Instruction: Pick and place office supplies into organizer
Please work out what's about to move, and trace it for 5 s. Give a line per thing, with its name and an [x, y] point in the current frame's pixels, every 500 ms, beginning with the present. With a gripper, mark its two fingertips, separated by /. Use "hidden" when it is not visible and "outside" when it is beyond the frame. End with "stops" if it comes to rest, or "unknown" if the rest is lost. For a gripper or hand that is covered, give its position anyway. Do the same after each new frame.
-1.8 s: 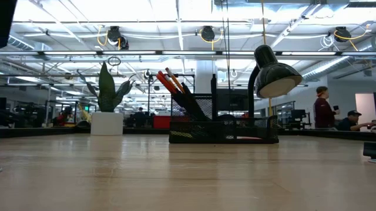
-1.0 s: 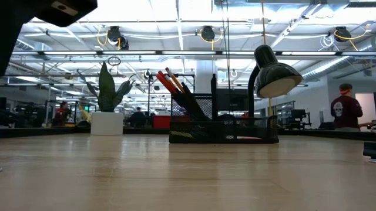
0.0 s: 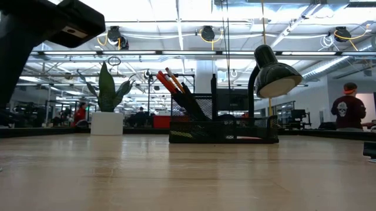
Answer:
black binder clip: [1, 169] [1, 169] hidden hidden [2, 161] [4, 161] hidden hidden hidden [3, 139] [42, 119]
left gripper: outside outside outside outside outside [0, 140]/[4, 138] outside outside outside outside [37, 114]/[39, 107]

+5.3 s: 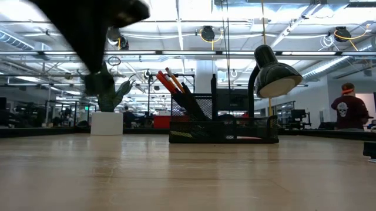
black binder clip: [98, 83] [193, 28] [202, 29] [203, 27] [211, 46] [209, 70] [205, 94] [202, 108] [201, 108] stops
left gripper: [93, 75]/[99, 73] [190, 21]/[194, 19] [200, 24]/[205, 22] [202, 22]/[207, 20] [209, 40]/[214, 39] [206, 66]/[213, 64] [201, 91]/[209, 89] [198, 106]/[206, 104] [197, 106]/[205, 104] stops

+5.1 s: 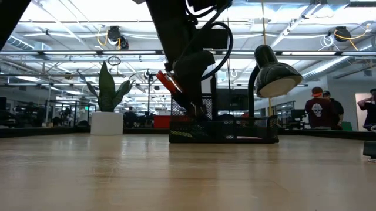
black binder clip: [200, 111] [199, 112] [198, 113] [197, 115] [198, 117] [198, 120] [198, 124] [197, 130] stops
left gripper: [196, 108]/[203, 106] [194, 110]/[201, 107] [193, 111]/[200, 109] [193, 113]/[200, 110] [193, 115]/[200, 112] [193, 118]/[201, 115] [193, 121]/[201, 119] [191, 122]/[201, 121] outside outside outside

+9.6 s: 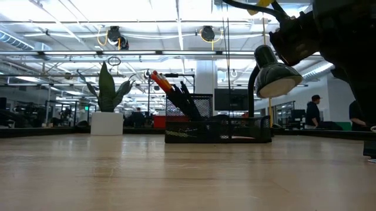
black binder clip: [371, 150] [370, 150] [369, 150] [368, 149] [335, 105] [192, 5] [174, 9] [170, 51] [180, 87] [178, 97] [178, 107]
right gripper: [370, 127]/[375, 128] [373, 143]/[375, 147] [371, 147]/[375, 151] [367, 148]/[375, 151] [338, 94]/[345, 95] [193, 3]/[196, 5] [175, 8]/[178, 11] [172, 52]/[176, 55] [183, 86]/[187, 88] [181, 94]/[185, 96] [181, 104]/[185, 106]

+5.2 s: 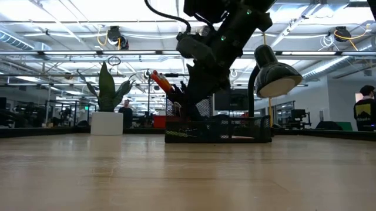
black binder clip: [179, 111] [186, 118] [193, 126] [196, 129] stops
right gripper: [181, 108]/[186, 111] [184, 115]/[190, 117] [188, 121]/[194, 123] [188, 123]/[196, 125] [182, 119]/[193, 122] [177, 94]/[186, 98] [175, 57]/[179, 60] outside outside outside outside

